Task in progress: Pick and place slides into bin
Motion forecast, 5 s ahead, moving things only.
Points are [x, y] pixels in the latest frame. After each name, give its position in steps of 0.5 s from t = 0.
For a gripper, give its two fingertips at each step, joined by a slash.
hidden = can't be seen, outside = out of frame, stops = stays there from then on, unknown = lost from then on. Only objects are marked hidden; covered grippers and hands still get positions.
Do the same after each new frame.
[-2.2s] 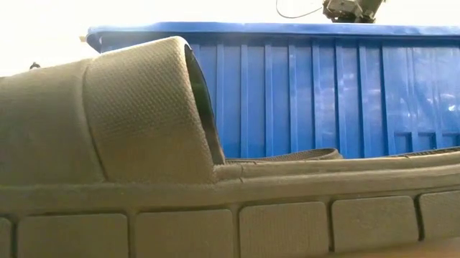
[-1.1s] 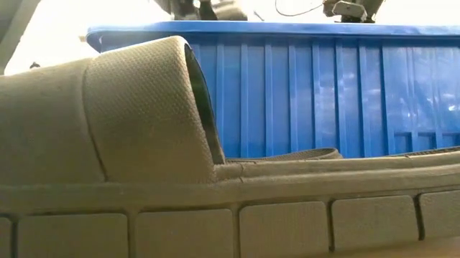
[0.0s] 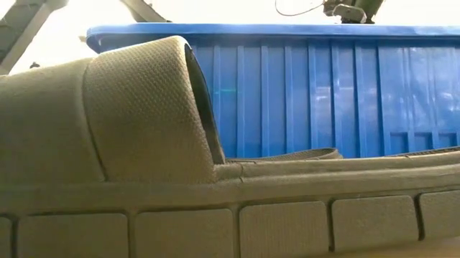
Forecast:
left gripper: [198, 136]/[223, 136] [187, 136]/[226, 136] [167, 83]/[203, 79] [146, 31]/[180, 22] [81, 30]/[116, 9] [23, 50]/[57, 23] [21, 85]/[54, 72] [14, 118]/[47, 115] outside outside [172, 82]/[194, 82]
right gripper: [341, 61]/[363, 61] [341, 61]/[363, 61] [341, 61]/[363, 61] [341, 61]/[363, 61] [341, 61]/[363, 61] [341, 61]/[363, 61] [341, 61]/[363, 61] [341, 61]/[363, 61] [341, 61]/[363, 61] [339, 67]/[361, 67] [338, 72]/[359, 72]

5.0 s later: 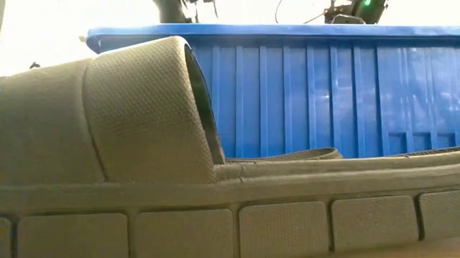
left gripper: [172, 82]/[194, 82] [186, 103]/[208, 103] [195, 120]/[217, 120] [195, 129]/[219, 129] [188, 125]/[226, 125] [185, 113]/[224, 113] [169, 87]/[211, 87] outside outside outside [143, 55]/[203, 26]

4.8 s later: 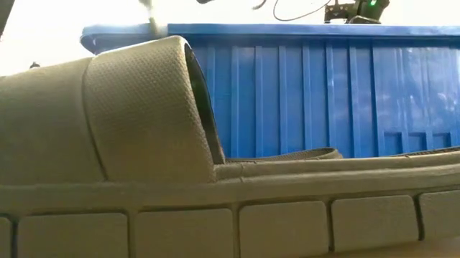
black slide sandal: [208, 172] [204, 167] [199, 162] [165, 129] [125, 89] [121, 54] [173, 28] [225, 2] hidden hidden hidden
left gripper: [160, 37]/[205, 2] [118, 81]/[201, 62] [77, 124]/[198, 123] outside outside outside outside outside outside outside [223, 133]/[261, 133]

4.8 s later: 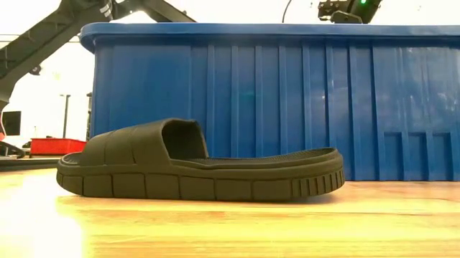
black slide sandal: [198, 167] [198, 167] [198, 167] [198, 167] [197, 166] [195, 163] [192, 160] [181, 109] [121, 47] hidden hidden
left gripper: [226, 133]/[259, 133] [216, 125]/[259, 125] [203, 76]/[244, 75] [187, 5]/[227, 3] [150, 31]/[212, 41] [125, 106]/[196, 112] [105, 142]/[163, 143] [97, 123]/[122, 118] outside outside [221, 82]/[243, 82]
right gripper: [336, 68]/[357, 68] [336, 68]/[357, 68] [336, 68]/[357, 68] [336, 69]/[357, 69] [336, 69]/[358, 69] [337, 69]/[358, 69] [337, 69]/[359, 69] [337, 69]/[359, 69] [338, 70]/[359, 70] [345, 79]/[367, 79] [345, 79]/[367, 79]

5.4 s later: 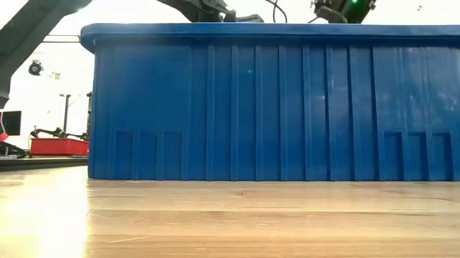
left gripper: [230, 108]/[252, 108] [230, 120]/[259, 120] [228, 124]/[264, 124] [211, 99]/[253, 99] outside outside outside [93, 33]/[85, 14] [91, 46]/[95, 12] [88, 58]/[104, 10] [89, 65]/[110, 16]
right gripper: [331, 66]/[352, 66] [332, 52]/[353, 52] [333, 48]/[355, 48] [333, 49]/[355, 49] [333, 49]/[355, 49] [330, 45]/[352, 45] outside outside outside [374, 25]/[354, 0] [369, 23]/[372, 21]

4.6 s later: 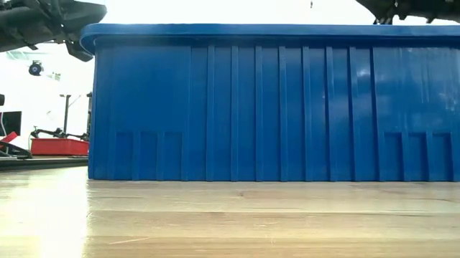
left gripper: [88, 61]/[106, 9] [89, 66]/[111, 18] [97, 81]/[117, 39] [99, 85]/[119, 44] stops
right gripper: [374, 25]/[354, 0] [368, 22]/[376, 27] [366, 23]/[381, 33] stops

